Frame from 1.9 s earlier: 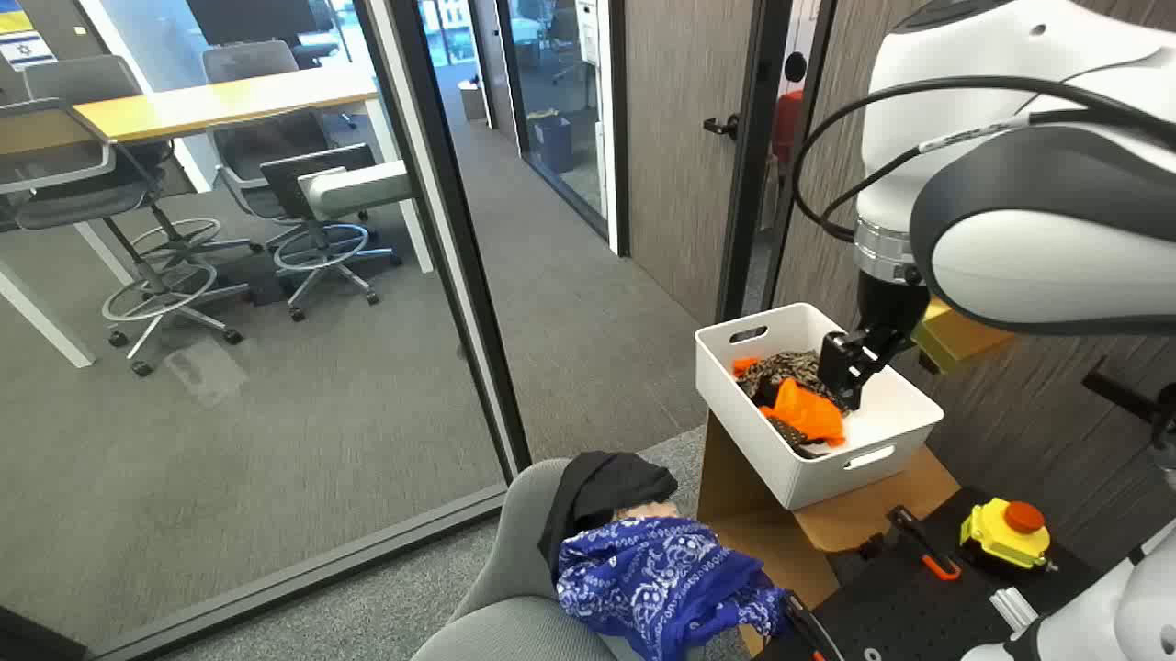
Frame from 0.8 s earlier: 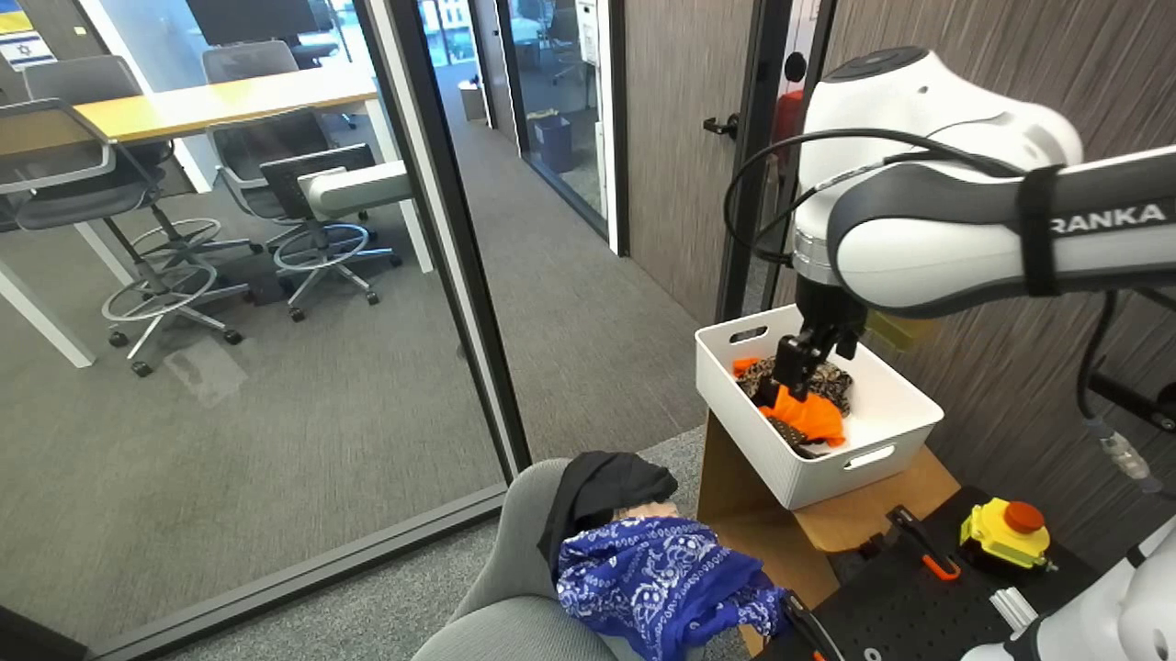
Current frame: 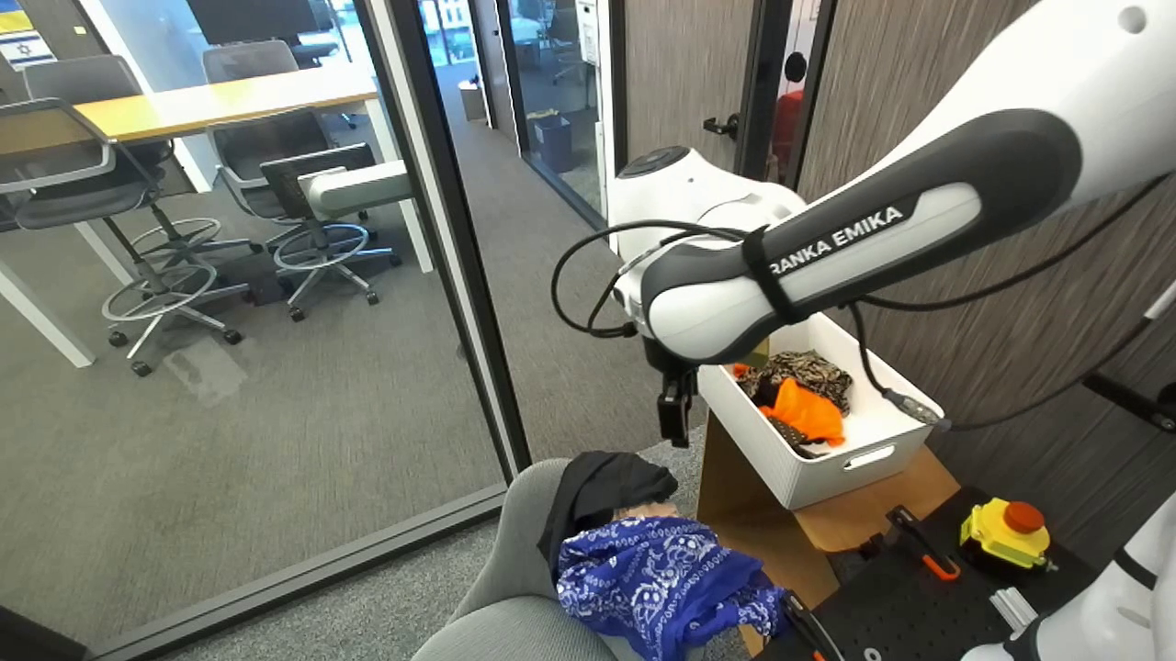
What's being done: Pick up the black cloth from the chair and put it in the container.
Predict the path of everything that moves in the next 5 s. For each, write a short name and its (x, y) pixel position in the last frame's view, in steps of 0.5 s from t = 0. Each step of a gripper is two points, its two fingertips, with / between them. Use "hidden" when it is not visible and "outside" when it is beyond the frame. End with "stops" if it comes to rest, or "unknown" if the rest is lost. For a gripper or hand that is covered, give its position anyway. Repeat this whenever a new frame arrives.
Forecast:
gripper: (690, 393)/(682, 441) (621, 452)/(632, 504) (575, 487)/(604, 529) (549, 497)/(588, 522) (541, 500)/(583, 520) (550, 499)/(593, 515) (551, 500)/(594, 516) (552, 499)/(593, 515) (569, 501)/(586, 508) (577, 502)/(581, 504) (581, 492)/(585, 494)

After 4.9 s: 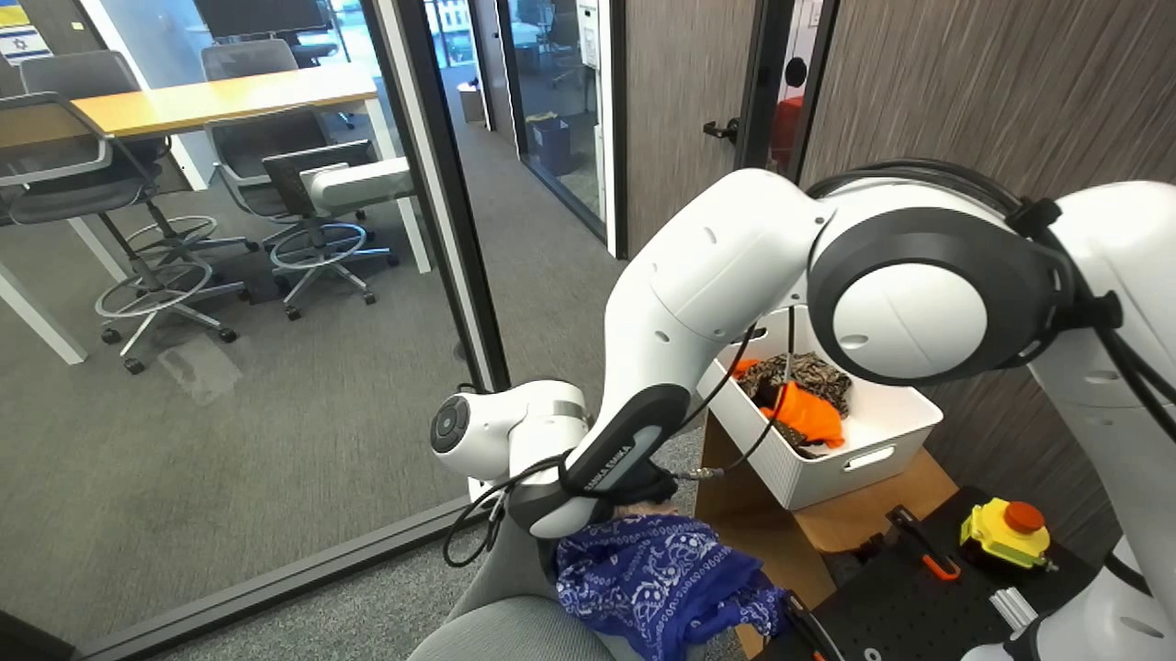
black cloth: (601, 494) (604, 482) (676, 431) (752, 377) (812, 345) (825, 370) (838, 396) (846, 411) (847, 418) stops
gripper: (580, 495)/(585, 497) (587, 467)/(591, 469) (660, 356)/(664, 359) (761, 287)/(763, 291) (828, 298)/(829, 303) (854, 339)/(853, 343) (858, 371)/(856, 374) (853, 386)/(850, 388) (855, 387)/(845, 393) (871, 372)/(843, 384) (885, 336)/(852, 353)

